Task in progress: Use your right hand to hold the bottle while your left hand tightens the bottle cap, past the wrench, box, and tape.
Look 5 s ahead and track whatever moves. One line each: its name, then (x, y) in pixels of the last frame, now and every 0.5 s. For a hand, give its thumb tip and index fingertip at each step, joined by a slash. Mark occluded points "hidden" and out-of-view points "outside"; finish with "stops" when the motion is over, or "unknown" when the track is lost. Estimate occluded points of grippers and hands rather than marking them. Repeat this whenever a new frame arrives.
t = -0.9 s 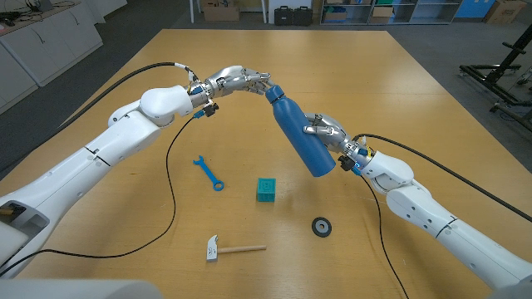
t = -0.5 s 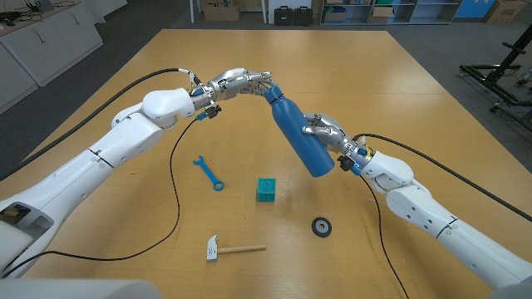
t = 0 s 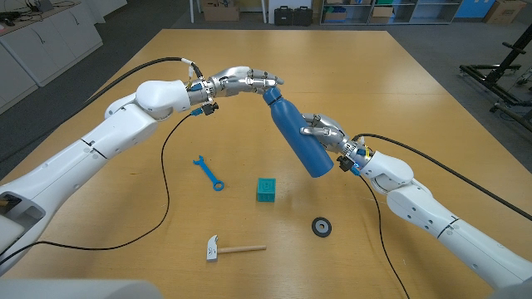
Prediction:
left robot hand: (266, 92)/(276, 85) (264, 95)/(274, 89) (265, 95)/(274, 91) (268, 96)/(275, 92) (269, 96)/(276, 91) (266, 97)/(273, 91) (264, 99)/(270, 91) (262, 109)/(271, 100) (262, 102)/(269, 95) (252, 97)/(258, 90) (239, 94)/(245, 87)
right robot hand: (300, 130)/(295, 120) (299, 130)/(294, 120) (299, 131)/(294, 121) (300, 131)/(295, 121) (300, 131)/(295, 121) (301, 128)/(295, 118) (301, 126)/(296, 115) (304, 122)/(298, 110) (306, 123)/(299, 111) (300, 122)/(297, 110) (292, 121)/(293, 109)

